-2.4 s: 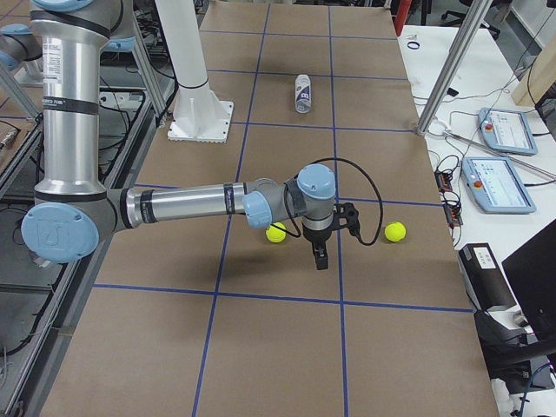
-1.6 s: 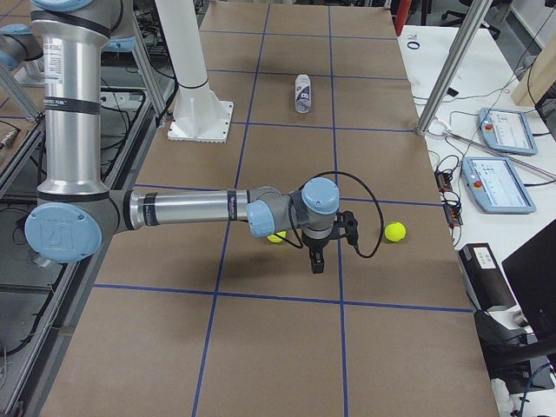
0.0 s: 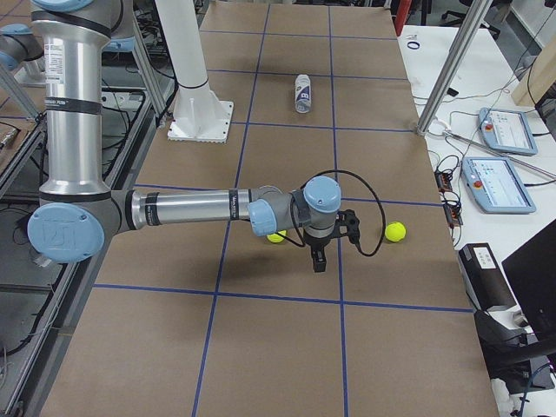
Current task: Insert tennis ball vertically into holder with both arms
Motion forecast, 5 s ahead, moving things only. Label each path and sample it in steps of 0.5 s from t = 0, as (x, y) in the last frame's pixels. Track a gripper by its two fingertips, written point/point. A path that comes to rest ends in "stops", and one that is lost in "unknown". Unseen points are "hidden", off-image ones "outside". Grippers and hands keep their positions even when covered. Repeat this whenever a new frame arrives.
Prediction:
robot's left gripper: outside/(309, 5) (316, 1)/(311, 7) (324, 10)/(316, 15) (332, 26)/(320, 30) (325, 54)/(309, 56) (322, 71)/(304, 73) (318, 90)/(300, 92) (315, 100)/(297, 102) (311, 103)/(293, 105) stops

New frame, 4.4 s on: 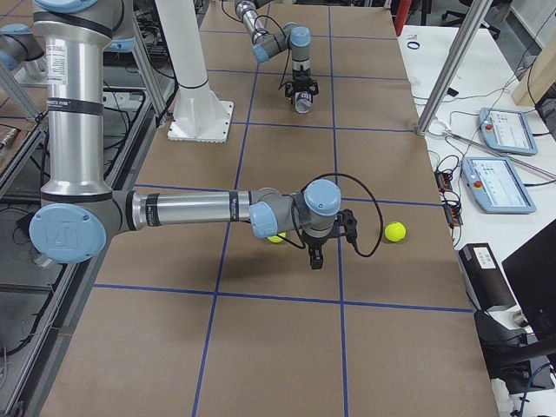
robot's left gripper: (310, 103)/(292, 105) (310, 103)/(292, 105) (309, 105)/(291, 106) (309, 106)/(291, 107) (309, 106)/(291, 107) (310, 105)/(292, 107) (311, 105)/(293, 107) (311, 105)/(294, 107) (312, 103)/(297, 105) (320, 97)/(304, 102) (324, 93)/(309, 98)

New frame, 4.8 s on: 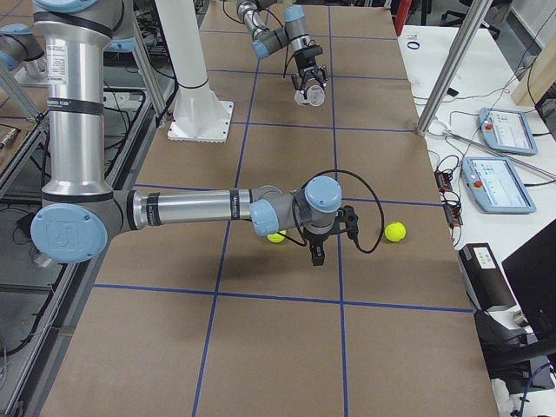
yellow tennis ball: (276, 233) (276, 233) (276, 233) (276, 233) (276, 233) (276, 233) (276, 233) (276, 233) (276, 233) (276, 231) (284, 210)
robot's left gripper: (322, 95)/(307, 100) (329, 87)/(314, 92) (334, 80)/(319, 84) (328, 83)/(313, 86) (324, 85)/(309, 88) (324, 84)/(309, 88) (323, 85)/(308, 88) (321, 83)/(306, 86) stops
robot's right gripper: (311, 233)/(315, 260) (313, 228)/(318, 255) (315, 220)/(323, 246) (313, 208)/(319, 233) (298, 202)/(302, 225) (279, 212)/(282, 234) (276, 217)/(279, 239) (275, 220)/(278, 241) (275, 222)/(278, 242) (275, 225)/(277, 240) (281, 210)/(285, 225)

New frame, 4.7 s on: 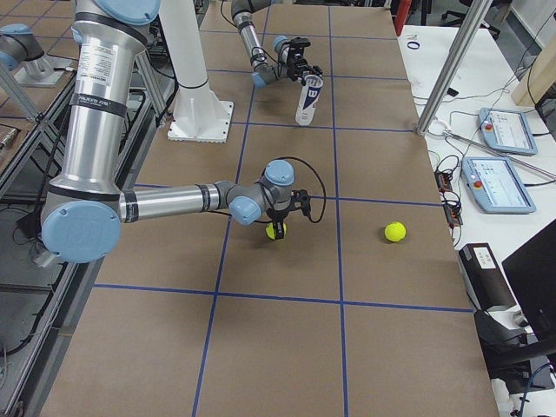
clear tennis ball can: (308, 101) hidden hidden hidden hidden hidden (297, 107) stops
yellow tennis ball: (276, 229) (288, 198) (300, 167) (306, 141) (305, 121) (304, 101) (303, 87) (302, 83) stops
robot's left gripper: (320, 83)/(305, 85) (317, 84)/(302, 87) (312, 85)/(297, 88) (307, 88)/(291, 92) stops
robot's right gripper: (275, 222)/(278, 237) (287, 199)/(291, 213) (301, 168)/(304, 183) (309, 123)/(309, 137) (309, 102)/(308, 117) (307, 91)/(306, 106) (303, 80)/(301, 94) (302, 74)/(300, 88) (301, 73)/(299, 86) (298, 75)/(296, 88) (298, 77)/(296, 90)

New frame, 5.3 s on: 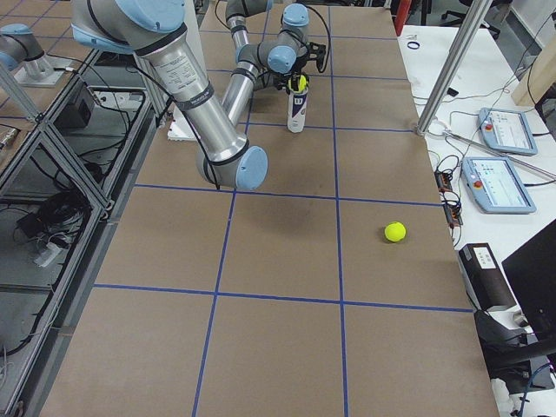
yellow tennis ball: (299, 83) (297, 105) (295, 122) stops
yellow tennis ball: (395, 231) (395, 231) (395, 231) (395, 231) (395, 231) (395, 231) (395, 231) (395, 232) (395, 232) (383, 199) (367, 155)
robot's right gripper: (298, 78)/(296, 91) (299, 75)/(296, 92) (299, 75)/(296, 93) (315, 97)/(312, 115) (352, 148)/(352, 166) (384, 192)/(385, 210) (396, 213)/(397, 231) (397, 219)/(398, 237) (394, 224)/(395, 240) (396, 212)/(397, 225) (373, 154)/(371, 166)

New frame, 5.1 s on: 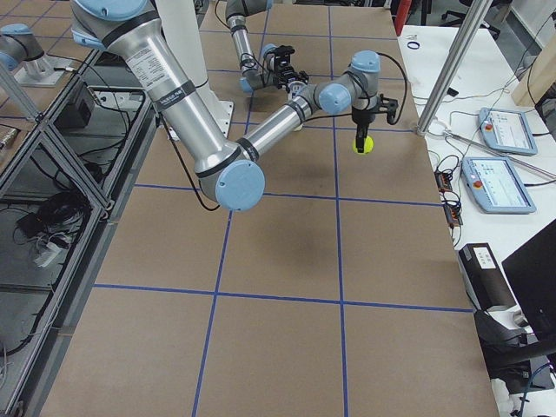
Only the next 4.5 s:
yellow tennis ball: (363, 144) (337, 117) (310, 91) (296, 76) (299, 77) (299, 82) (298, 93) (297, 104) (296, 111) (296, 111)
robot's left gripper: (306, 88)/(290, 92) (306, 88)/(290, 92) (306, 88)/(291, 92) (306, 88)/(290, 92) (306, 88)/(290, 92) (307, 88)/(290, 92) (307, 87)/(291, 92) (307, 87)/(290, 92) (307, 83)/(289, 88) (314, 66)/(296, 72)
robot's right gripper: (362, 139)/(359, 151) (321, 93)/(316, 105) (299, 73)/(294, 85) (296, 71)/(291, 83) (299, 72)/(294, 84) (300, 74)/(295, 86) (301, 75)/(296, 86) (302, 71)/(295, 87) (305, 70)/(298, 86) (317, 81)/(309, 98)

